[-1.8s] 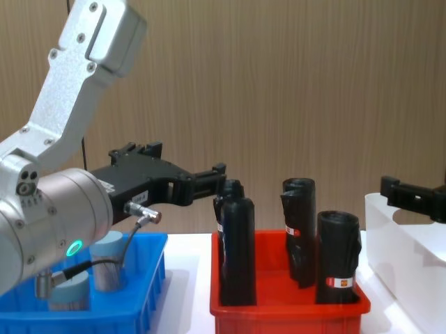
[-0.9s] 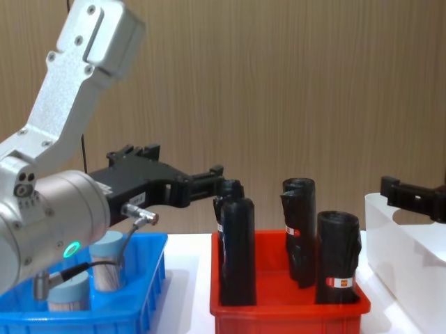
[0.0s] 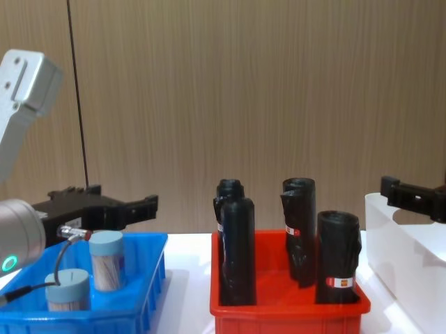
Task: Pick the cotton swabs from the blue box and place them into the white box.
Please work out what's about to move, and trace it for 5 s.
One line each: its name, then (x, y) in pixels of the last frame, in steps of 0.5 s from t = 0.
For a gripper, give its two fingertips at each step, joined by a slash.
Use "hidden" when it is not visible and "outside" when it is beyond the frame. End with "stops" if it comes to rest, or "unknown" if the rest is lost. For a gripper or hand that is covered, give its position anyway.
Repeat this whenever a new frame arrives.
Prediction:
clear swab jar with blue lid: (69, 300) (69, 300) (69, 300) (69, 300) (69, 300) (69, 300) (71, 299) (78, 285) (99, 253) (132, 232) (166, 217)
left gripper: (96, 192)/(153, 206) (83, 216)/(137, 226) (69, 239)/(121, 246) (57, 261)/(107, 265) (61, 268)/(102, 271) (65, 273)/(96, 276) (75, 271)/(95, 274) (82, 257)/(102, 260) (92, 221)/(121, 224) (121, 197)/(152, 203) (151, 178)/(183, 187)

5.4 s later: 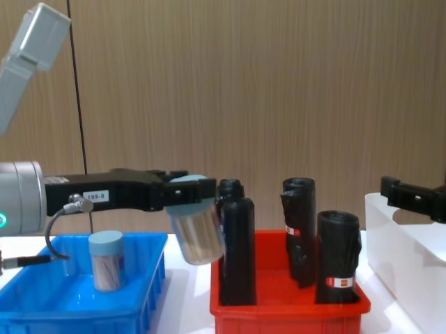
clear swab jar with blue lid: (195, 220) (218, 229) (241, 239) (248, 241) (249, 242) (249, 242) (249, 242) (249, 242) (248, 242) (245, 242) (243, 242)
left gripper: (182, 179)/(209, 189) (206, 185)/(230, 196) (231, 191)/(251, 203) (238, 193)/(258, 205) (239, 193)/(259, 205) stops
right gripper: (386, 186)/(445, 174) (386, 186)/(445, 174) (385, 186)/(445, 174) (377, 187)/(438, 173) (353, 196)/(408, 175) (322, 217)/(368, 190) (290, 240)/(328, 207) (264, 257)/(302, 222) (242, 270)/(278, 234) (232, 267)/(265, 237) (223, 265)/(252, 240)

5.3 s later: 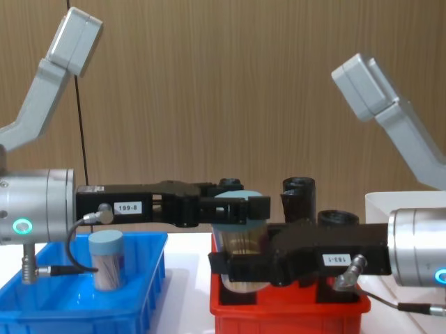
clear swab jar with blue lid: (241, 241) (279, 233) (352, 211) (413, 188) (435, 183) (444, 235) hidden hidden hidden hidden hidden
left gripper: (236, 192)/(262, 208) (233, 191)/(263, 208) (232, 191)/(263, 208) (232, 191)/(263, 208) (232, 191)/(263, 208) (232, 191)/(263, 208) (232, 193)/(263, 210) (231, 194)/(264, 213) (225, 196)/(265, 217) (210, 191)/(259, 213) (196, 180)/(250, 205)
right gripper: (217, 263)/(244, 241) (256, 253)/(280, 232) (325, 229)/(352, 211) (388, 203)/(413, 189) (419, 194)/(436, 182) (434, 202)/(445, 193) (434, 213)/(445, 203) (428, 215)/(445, 204) (408, 215)/(445, 204) (394, 207)/(445, 193) (386, 191)/(445, 177)

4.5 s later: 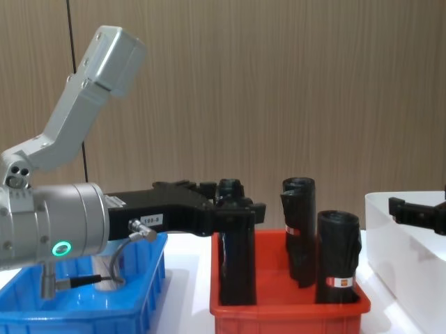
black garbage bag roll: (337, 273) (337, 273) (337, 273) (337, 273) (337, 273) (337, 273) (337, 273) (337, 273) (337, 273) (337, 272) (335, 259)
left gripper: (210, 191)/(259, 213) (196, 180)/(250, 205) (177, 166)/(238, 189) (159, 151)/(223, 174) stops
right gripper: (394, 207)/(445, 193) (386, 191)/(445, 177) (386, 186)/(445, 174) (386, 186)/(445, 174) (385, 189)/(445, 176) (375, 203)/(437, 190) (350, 228)/(409, 213) (332, 240)/(385, 224) (320, 248)/(364, 233) (317, 248)/(346, 236) (318, 233)/(344, 222)

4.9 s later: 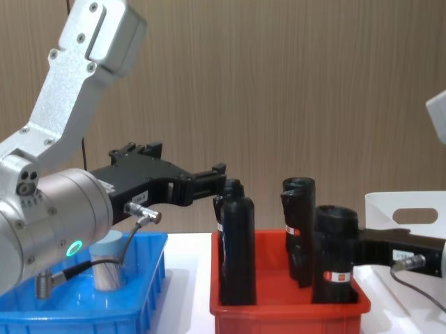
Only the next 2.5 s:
black garbage bag roll: (334, 268) (337, 225) (384, 159) (426, 140) (443, 194) (445, 244)
right gripper: (316, 243)/(341, 232) (327, 196)/(352, 183) (380, 128)/(406, 119) outside outside outside

